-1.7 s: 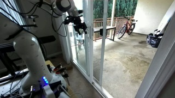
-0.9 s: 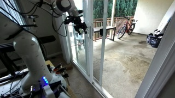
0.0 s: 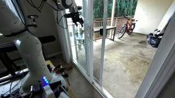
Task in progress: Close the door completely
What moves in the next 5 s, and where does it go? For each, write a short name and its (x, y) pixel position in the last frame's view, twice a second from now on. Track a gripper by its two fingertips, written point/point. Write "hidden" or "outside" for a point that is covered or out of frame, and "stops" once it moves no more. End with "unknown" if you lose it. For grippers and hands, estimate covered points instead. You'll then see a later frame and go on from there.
white-framed sliding glass door: (81, 37) (81, 37) (81, 37) (81, 37) (81, 37) (81, 37) (81, 37) (83, 38) (85, 38) (87, 39) (89, 40)
gripper: (83, 27)/(78, 26) (83, 23)/(79, 22) (89, 25)/(85, 23) (91, 25)/(88, 23) (91, 28)/(88, 26) (91, 31)/(88, 29) (92, 30)/(89, 28) (94, 30)/(91, 28) (96, 31)/(93, 28) (99, 32)/(97, 29) (103, 33)/(100, 30)

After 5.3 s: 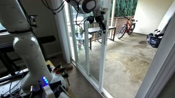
white-framed sliding glass door: (90, 41) (92, 42) (93, 42) (93, 42) (93, 42) (93, 42) (94, 42) (96, 43) (99, 44) (105, 45) (112, 46)
gripper: (105, 33)/(102, 30) (108, 33)/(106, 29) (108, 33)/(105, 30) (104, 33)/(102, 30) (105, 34)/(103, 31) (108, 35)/(107, 31) (109, 36)/(107, 32) (111, 38)/(110, 34) (115, 41)/(116, 36) (124, 44)/(126, 38) (137, 49)/(138, 41)

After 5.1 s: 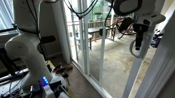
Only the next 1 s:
gripper: (137, 50)/(139, 42) (122, 52)/(121, 46) (110, 54)/(108, 49)

